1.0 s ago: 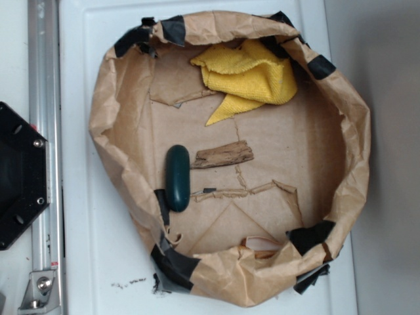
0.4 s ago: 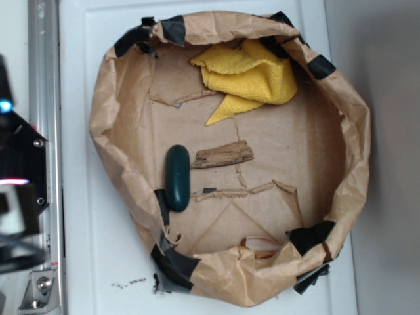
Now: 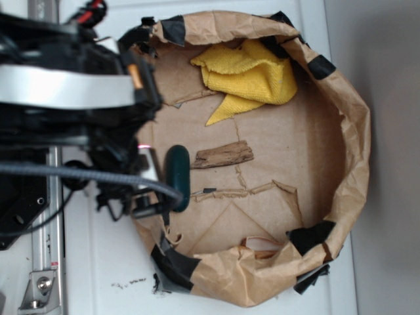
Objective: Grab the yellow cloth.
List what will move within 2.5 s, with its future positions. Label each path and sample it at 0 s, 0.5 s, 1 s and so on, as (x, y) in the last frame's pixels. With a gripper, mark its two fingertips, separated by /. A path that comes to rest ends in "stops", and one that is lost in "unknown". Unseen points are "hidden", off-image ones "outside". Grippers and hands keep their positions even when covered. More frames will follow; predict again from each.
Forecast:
yellow cloth: (246, 77) (246, 77) (246, 77) (244, 79) (235, 85) (225, 91)
robot gripper: (131, 80)/(144, 150) (202, 78)/(205, 147) (249, 70)/(247, 135) (256, 58)/(255, 111) (242, 69)/(241, 104) (227, 80)/(227, 97)

